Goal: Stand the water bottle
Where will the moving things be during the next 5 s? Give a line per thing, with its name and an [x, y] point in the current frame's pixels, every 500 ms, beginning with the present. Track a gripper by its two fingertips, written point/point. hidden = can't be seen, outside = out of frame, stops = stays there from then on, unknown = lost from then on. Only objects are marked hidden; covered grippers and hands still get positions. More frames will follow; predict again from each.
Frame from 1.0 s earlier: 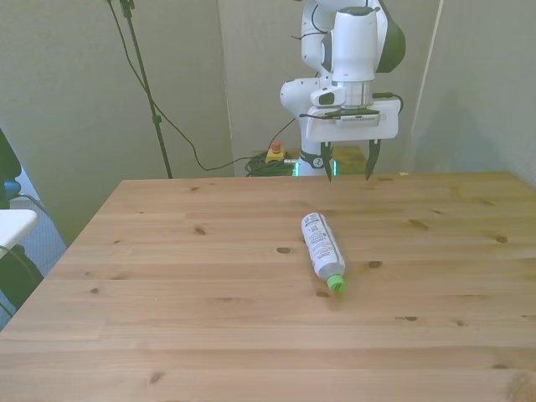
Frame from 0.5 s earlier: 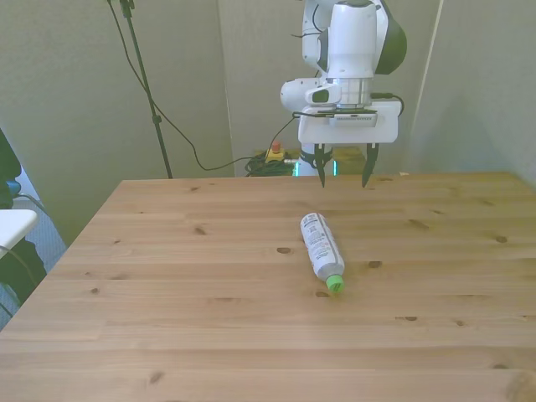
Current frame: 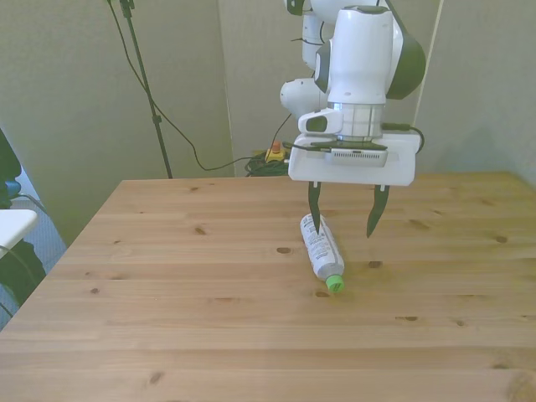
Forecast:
white water bottle with green cap: [323, 250] [323, 250] [323, 250] [323, 250] [322, 250] [319, 252] [343, 239] [352, 251] [339, 266] [332, 271] [332, 272]
gripper: [319, 222]/[364, 225] [314, 265]/[358, 270] [303, 279]/[346, 286] [303, 283]/[345, 291] [312, 283]/[343, 288] [320, 284]/[334, 286] [339, 258]/[353, 259] [343, 220]/[357, 222] [337, 215]/[352, 218] [328, 219]/[342, 222] [329, 221]/[342, 224]

